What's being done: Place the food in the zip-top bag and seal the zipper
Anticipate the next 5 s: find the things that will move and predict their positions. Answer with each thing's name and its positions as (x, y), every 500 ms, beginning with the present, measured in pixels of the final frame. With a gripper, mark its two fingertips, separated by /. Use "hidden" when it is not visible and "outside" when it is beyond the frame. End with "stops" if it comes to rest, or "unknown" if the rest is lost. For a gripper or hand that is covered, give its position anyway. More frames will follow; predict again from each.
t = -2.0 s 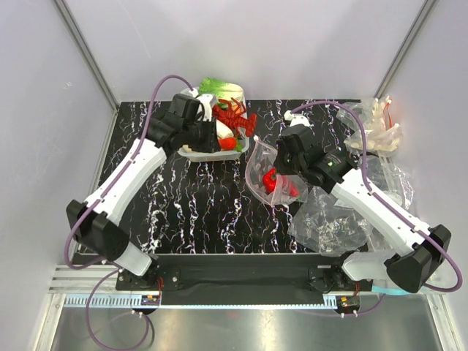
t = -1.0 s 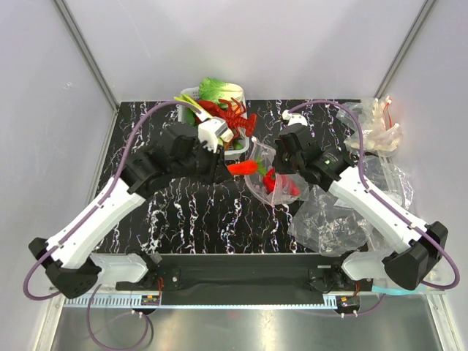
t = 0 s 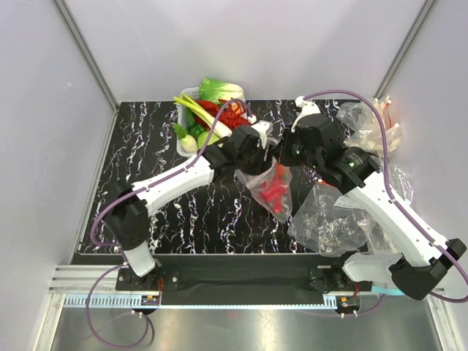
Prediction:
dotted zip-top bag with pink zipper: (268, 182) (236, 172) (237, 168) (247, 167) (264, 165) (298, 166) (291, 173) (284, 181) stops
red bell pepper: (271, 192) (227, 182) (227, 181) (240, 186) (257, 184) (317, 187) (313, 189) (308, 191) stops
orange carrot: (279, 188) (230, 187) (226, 188) (240, 178) (257, 174) (306, 177) (300, 182) (295, 187) stops
robot's left gripper: (258, 166)/(273, 171) (233, 152)/(255, 160) (242, 152)/(261, 158) (256, 149)/(263, 151) (236, 132)/(244, 136) (179, 134)/(203, 130) (160, 141)/(182, 133) (174, 136)/(193, 132) (176, 142)/(195, 139) (177, 141)/(195, 140) (179, 134)/(197, 134)
robot's right gripper: (273, 151)/(273, 151) (266, 154)/(266, 154) (266, 151)/(266, 151) (273, 158)/(273, 158) (293, 160)/(293, 160) (295, 154)/(295, 154) (282, 165)/(282, 165) stops

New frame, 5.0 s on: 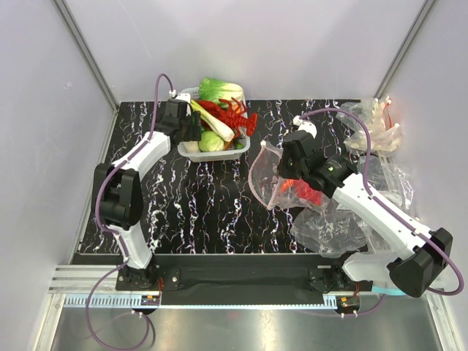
dotted zip-top bag with pink zipper: (285, 181) (285, 181) (284, 181) (283, 181) (283, 182) (282, 182) (280, 182) (281, 181) (279, 179) (253, 167) (273, 166)
red bell pepper: (308, 190) (308, 190) (308, 190) (306, 190) (303, 190) (299, 189) (297, 189) (298, 189) (296, 189) (234, 174) (284, 181)
orange carrot: (294, 185) (294, 185) (293, 185) (292, 184) (290, 183) (288, 181) (284, 178) (279, 178) (276, 179) (235, 170) (270, 167)
white radish with green leaves: (191, 143) (192, 143) (190, 134) (208, 143) (245, 166) (273, 185) (274, 195) (274, 192) (273, 192) (245, 190) (273, 188)
clear zip-top bag with orange zipper: (333, 220) (333, 220) (333, 220) (333, 220) (331, 220) (330, 220) (328, 221) (328, 222) (327, 222) (300, 222) (325, 222)
robot's left gripper: (179, 134)/(197, 134) (184, 135)/(196, 135) (174, 121)/(186, 121) (192, 134)/(203, 132) (245, 157)/(254, 160) (266, 169)/(276, 173) (260, 172)/(280, 181) (239, 162)/(260, 168) (254, 171)/(255, 172) (255, 149)/(255, 149) (254, 156)/(257, 157)
robot's right gripper: (280, 167)/(280, 167) (280, 166)/(280, 166) (279, 166)/(279, 166) (277, 166)/(277, 166) (275, 165)/(275, 165) (278, 163)/(278, 163) (282, 162)/(282, 162) (287, 163)/(287, 163) (285, 164)/(285, 164) (283, 152)/(283, 152) (285, 148)/(285, 148)

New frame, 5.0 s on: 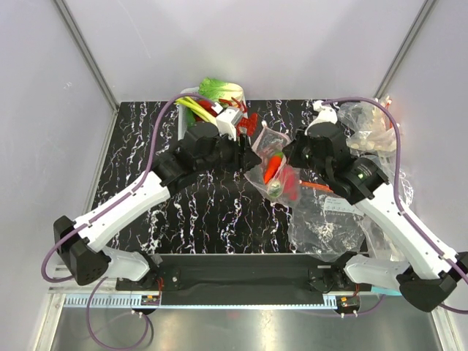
dotted zip-top bag with pink zipper: (274, 166) (279, 173) (281, 174) (282, 175) (281, 175) (280, 175) (278, 177) (277, 178) (280, 179) (280, 181) (275, 184)
red bell pepper: (288, 181) (296, 185) (298, 186) (298, 186) (298, 186) (298, 186) (296, 187) (295, 187) (297, 188) (298, 190) (295, 192)
orange carrot: (273, 167) (275, 176) (278, 175) (279, 175) (278, 175) (277, 176) (274, 179) (271, 181) (272, 183) (272, 187) (270, 191)
white radish with green leaves: (276, 188) (279, 193) (280, 192) (281, 192) (280, 192) (279, 192) (277, 194) (276, 196) (278, 197) (280, 199) (278, 202)
dark green cucumber: (191, 118) (191, 118) hidden hidden hidden (182, 112) (210, 130) (243, 158) (265, 176) (273, 180) (269, 184)
robot's left gripper: (250, 155)/(261, 160) (225, 145)/(248, 149) (186, 121)/(210, 116) (180, 121)/(200, 116) (186, 125)/(194, 123) (174, 122)/(183, 120) (217, 154)/(225, 156) (232, 177)/(239, 181) (249, 171)/(267, 181) (236, 159)/(260, 170) (247, 169)/(253, 171)
robot's right gripper: (285, 149)/(285, 149) (287, 155)/(287, 155) (294, 159)/(294, 159) (294, 159)/(294, 159) (290, 159)/(290, 159) (290, 159)/(290, 159) (286, 162)/(286, 162) (281, 161)/(281, 161) (279, 162)/(279, 162) (285, 162)/(285, 162) (278, 167)/(278, 167)

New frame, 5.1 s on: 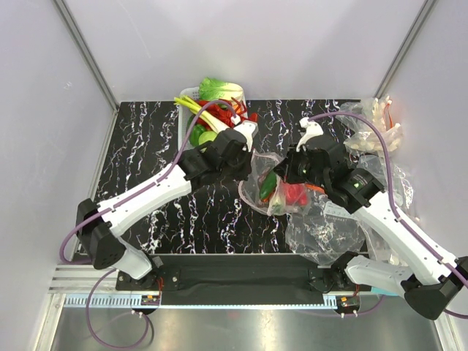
dotted zip-top bag with pink zipper: (274, 185) (241, 181) (230, 192) (230, 193) (233, 194) (243, 198) (249, 201) (249, 205) (249, 206) (251, 205) (254, 205)
red bell pepper: (294, 192) (236, 184) (219, 195) (220, 194) (222, 195) (235, 201) (244, 207) (244, 211) (244, 211) stops
orange carrot: (269, 192) (224, 186) (210, 197) (209, 194) (212, 195) (226, 202) (232, 207) (231, 210) (231, 213) (233, 212) (235, 211)
white radish with green leaves: (278, 203) (235, 202) (226, 215) (227, 213) (232, 212) (248, 219) (256, 225) (256, 227) (257, 227) (259, 225) (260, 224)
dark green cucumber: (268, 185) (233, 186) (224, 191) (226, 191) (232, 190) (242, 196) (247, 200) (244, 200) (245, 201) stops
clear zip-top bag with orange zipper: (325, 224) (315, 227) stops
robot's left gripper: (250, 170)/(250, 170) (239, 159)/(239, 159) (244, 166)/(244, 166) (239, 161)/(240, 161) (221, 158)/(245, 160) (185, 143)/(208, 149) (221, 156)/(232, 177) (236, 159)/(237, 180) (241, 178)/(241, 178) (242, 174)/(242, 174) (240, 173)/(240, 173)
robot's right gripper: (275, 169)/(275, 169) (249, 179)/(255, 176) (226, 205)/(241, 191) (234, 192)/(252, 180) (246, 185)/(246, 185) (255, 193)/(255, 193) (259, 197)/(259, 197) (256, 202)/(256, 202) (254, 205)/(258, 199) (246, 179)/(255, 169) (234, 166)/(243, 158)

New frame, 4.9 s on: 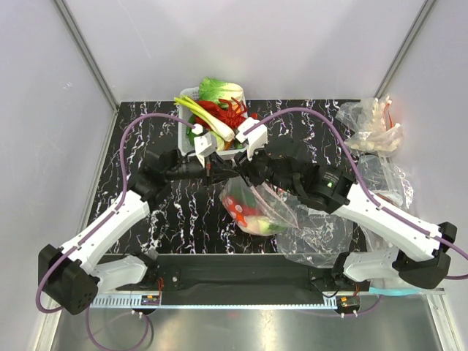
dotted zip-top bag with pink zipper: (254, 205) (254, 205) (256, 207) (257, 209) (255, 209) (252, 207) (246, 209) (242, 210) stops
red bell pepper: (247, 208) (247, 209) (248, 211) (247, 213) (245, 214) (240, 215) (230, 217) (225, 217) (226, 217) (226, 217) (229, 214)
orange carrot: (235, 211) (235, 211) (234, 213) (233, 215) (231, 215) (232, 219) (220, 220) (214, 220) stops
white radish with green leaves: (260, 224) (260, 225) (262, 226) (264, 228) (262, 229) (264, 223) (253, 227) (247, 229) stops
dark green cucumber: (248, 200) (248, 200) (249, 202) (249, 205) (247, 205) (244, 207) (237, 208) (233, 209) stops
robot's left gripper: (240, 173)/(240, 173) (240, 173)/(240, 173) (238, 168)/(241, 180) (240, 168)/(241, 180) (242, 177)/(242, 177) (242, 173)/(242, 173) (241, 175)/(241, 175) (241, 174)/(241, 179) (241, 179)/(241, 179) (235, 173)/(235, 173) (210, 142)/(210, 142)
robot's right gripper: (234, 167)/(243, 158) (230, 163)/(234, 158) (233, 166)/(234, 166) (232, 171)/(232, 171) (231, 172)/(231, 172) (239, 170)/(239, 170) (245, 174)/(245, 174) (241, 181)/(241, 181) (241, 182)/(241, 182) (241, 182)/(241, 182) (250, 194)/(250, 194)

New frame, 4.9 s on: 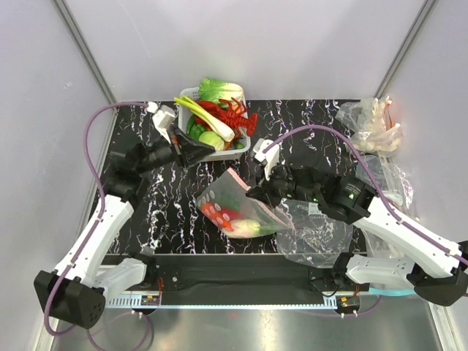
dotted zip-top bag with pink zipper: (240, 208) (244, 215) (242, 214) (243, 213) (236, 201) (229, 187) (226, 175) (225, 167) (236, 182) (245, 194) (247, 197)
red bell pepper: (229, 214) (229, 219) (227, 218) (229, 217) (227, 211) (225, 200) (226, 194) (227, 190) (232, 193) (236, 196) (236, 197)
orange carrot: (216, 216) (217, 224) (215, 224) (216, 223) (214, 214) (215, 202) (218, 198) (221, 196) (228, 205) (233, 213) (230, 217)
white radish with green leaves: (247, 228) (251, 232) (249, 231) (249, 230) (245, 222) (240, 208) (242, 190) (245, 176) (252, 185) (258, 193) (260, 195)
dark green cucumber: (233, 205) (230, 211) (228, 211) (228, 209) (226, 202) (225, 197) (223, 198) (222, 199) (223, 201) (224, 204) (227, 209)
robot's left gripper: (215, 148)/(215, 148) (210, 137)/(216, 145) (233, 159)/(236, 178) (242, 181)/(242, 181) (222, 157)/(222, 157) (213, 144)/(213, 144) (205, 136)/(205, 136) (181, 129)/(198, 129) (155, 143)/(176, 137) (160, 184)/(180, 179) (165, 189)/(187, 188)
robot's right gripper: (248, 191)/(248, 191) (256, 202)/(256, 202) (250, 197)/(250, 197) (251, 196)/(251, 196) (250, 192)/(250, 192) (260, 203)/(260, 203) (260, 216)/(277, 201) (262, 192)/(286, 178) (266, 185)/(293, 176) (266, 195)/(291, 188) (275, 191)/(301, 185)

